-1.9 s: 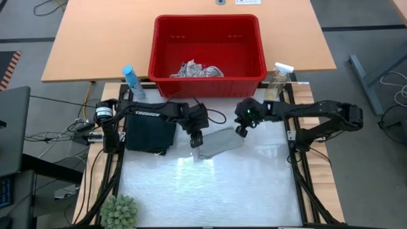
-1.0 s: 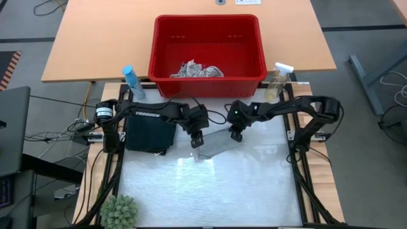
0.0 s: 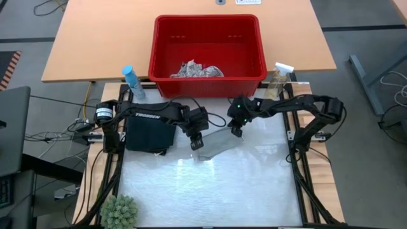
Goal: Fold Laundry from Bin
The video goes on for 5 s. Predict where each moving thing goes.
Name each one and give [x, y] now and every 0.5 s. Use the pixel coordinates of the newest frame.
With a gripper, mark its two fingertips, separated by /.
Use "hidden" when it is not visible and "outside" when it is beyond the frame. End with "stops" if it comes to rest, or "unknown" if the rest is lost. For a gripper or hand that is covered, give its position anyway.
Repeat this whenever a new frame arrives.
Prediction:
robot's left gripper: [202, 139]/[202, 139] [202, 139]/[202, 139] [201, 138]/[201, 138] [198, 137]/[198, 137] [195, 137]/[195, 137] [196, 135]/[196, 135] [193, 133]/[195, 137] [211, 138]/[213, 142] [211, 148]/[212, 151] [212, 149]/[213, 151] [217, 138]/[218, 140]
robot's right gripper: [227, 126]/[227, 126] [227, 126]/[227, 126] [228, 126]/[228, 126] [229, 126]/[229, 126] [229, 127]/[229, 126] [229, 127]/[229, 127] [229, 127]/[229, 127] [229, 127]/[229, 127] [229, 126]/[229, 126] [231, 108]/[231, 106] [236, 132]/[235, 128]

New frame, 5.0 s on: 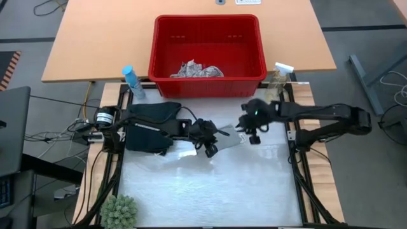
robot's left gripper: [217, 138]/[218, 141] [220, 128]/[222, 129] [221, 130]/[223, 131] [223, 138]/[225, 139] [217, 137]/[219, 138] [213, 138]/[215, 139] [213, 138]/[215, 139] [217, 143]/[219, 144] [217, 137]/[217, 138] [214, 146]/[214, 146] [214, 144]/[214, 144]
robot's right gripper: [236, 131]/[235, 127] [235, 138]/[236, 131] [236, 130]/[242, 126] [235, 130]/[241, 125] [232, 136]/[238, 131] [230, 133]/[235, 128] [230, 138]/[234, 134] [234, 136]/[234, 135] [236, 134]/[237, 133] [239, 131]/[239, 131] [239, 131]/[239, 131]

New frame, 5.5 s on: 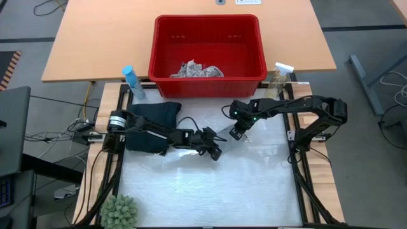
grey sock with white label: [223, 140] [222, 142] [221, 142] [222, 139] [224, 133] [223, 133] [221, 133] [218, 135] [216, 136] stops
robot's left gripper: [218, 145]/[218, 145] [221, 148]/[221, 148] [221, 147]/[221, 147] [224, 139]/[224, 139] [231, 132]/[231, 132] [215, 142]/[215, 142] [218, 143]/[218, 143] [219, 143]/[219, 143] [213, 142]/[213, 142] [205, 142]/[205, 142] [210, 144]/[210, 144]
robot's right gripper: [236, 131]/[236, 131] [233, 135]/[233, 134] [229, 137]/[229, 137] [231, 135]/[231, 134] [234, 125]/[234, 124] [234, 121]/[235, 121] [231, 122]/[232, 122] [224, 128]/[224, 128] stops

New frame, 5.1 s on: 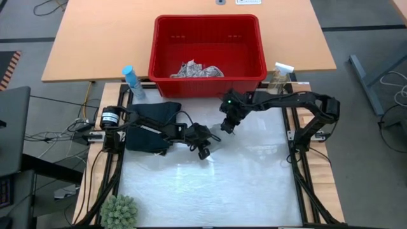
robot's left gripper: [210, 144]/[210, 144] [203, 138]/[203, 138] [206, 148]/[206, 148] [213, 146]/[213, 146] [215, 145]/[215, 145] [217, 143]/[217, 143] [217, 143]/[217, 143] [218, 144]/[218, 144] [212, 138]/[212, 138] [208, 153]/[208, 153] [211, 154]/[211, 154]
robot's right gripper: [222, 129]/[222, 129] [222, 130]/[222, 130] [223, 129]/[223, 129] [224, 133]/[224, 133] [221, 135]/[221, 135] [219, 136]/[220, 133] [228, 131]/[231, 127] [234, 133]/[234, 133] [234, 133]/[234, 133] [236, 137]/[236, 137] [229, 140]/[230, 140]

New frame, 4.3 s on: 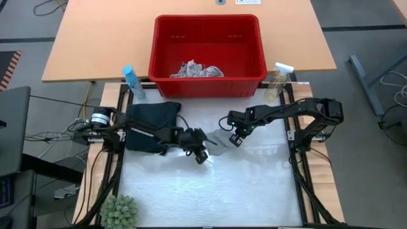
robot's left gripper: [206, 148]/[206, 148] [210, 155]/[210, 155] [213, 152]/[213, 152] [213, 151]/[213, 151] [213, 150]/[213, 150] [215, 149]/[215, 149] [214, 148]/[214, 148] [215, 147]/[215, 147] stops
robot's right gripper: [238, 135]/[238, 135] [233, 137]/[233, 137] [225, 145]/[225, 145] [231, 131]/[233, 130] [228, 137]/[234, 132] [222, 140]/[225, 137] [223, 150]/[224, 146] [225, 151]/[226, 146] [226, 155]/[226, 150] [227, 156]/[228, 146] [222, 152]/[223, 142]

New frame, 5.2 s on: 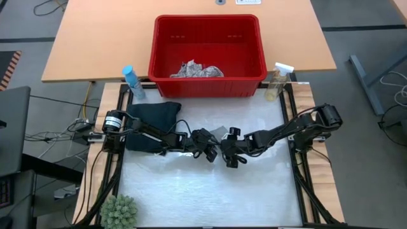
robot's left gripper: [216, 145]/[216, 145] [216, 144]/[216, 144] [215, 141]/[215, 141] [220, 146]/[220, 146] [220, 147]/[220, 147] [220, 149]/[220, 149] [221, 151]/[221, 151] [223, 152]/[223, 152] [223, 153]/[223, 153] [216, 149]/[216, 149] [220, 147]/[220, 147]
robot's right gripper: [222, 153]/[223, 143] [222, 146]/[222, 144] [222, 139]/[222, 139] [224, 137]/[224, 137] [222, 131]/[222, 131] [219, 143]/[219, 142] [222, 149]/[222, 144] [225, 145]/[225, 145] [223, 153]/[223, 153] [222, 152]/[222, 152] [228, 141]/[228, 140]

